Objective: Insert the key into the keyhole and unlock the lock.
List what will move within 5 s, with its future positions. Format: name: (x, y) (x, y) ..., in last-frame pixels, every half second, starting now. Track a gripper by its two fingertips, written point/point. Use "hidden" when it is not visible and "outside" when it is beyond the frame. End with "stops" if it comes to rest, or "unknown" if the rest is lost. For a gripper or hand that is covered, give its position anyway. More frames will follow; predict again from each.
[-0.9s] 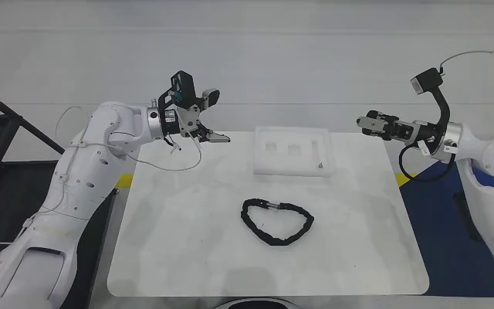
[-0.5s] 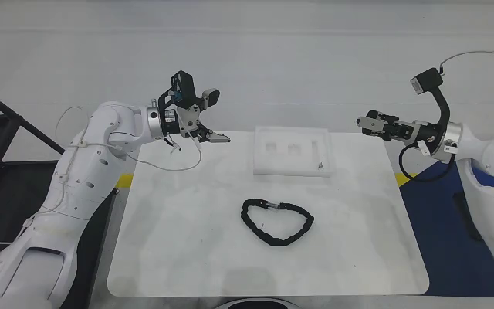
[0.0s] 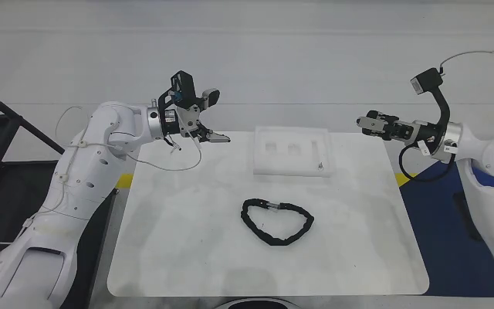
right gripper: (357, 121)/(367, 115) (337, 133)/(350, 128) (316, 144)/(333, 141) (308, 151)/(326, 149) (307, 154)/(326, 152) (303, 165)/(322, 161) (305, 161)/(323, 159) (308, 162)/(324, 159) (310, 165)/(324, 162) (315, 166)/(322, 163) (318, 162)/(321, 160)

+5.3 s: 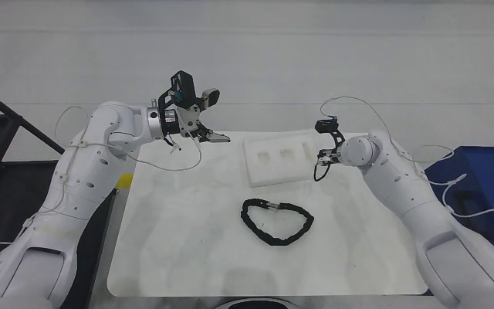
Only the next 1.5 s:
small metal key: (319, 160) (322, 160) (325, 161) (333, 159)
right gripper: (318, 159)/(321, 157) (322, 159)/(324, 156) (325, 160)/(326, 156) (334, 159)/(335, 155)

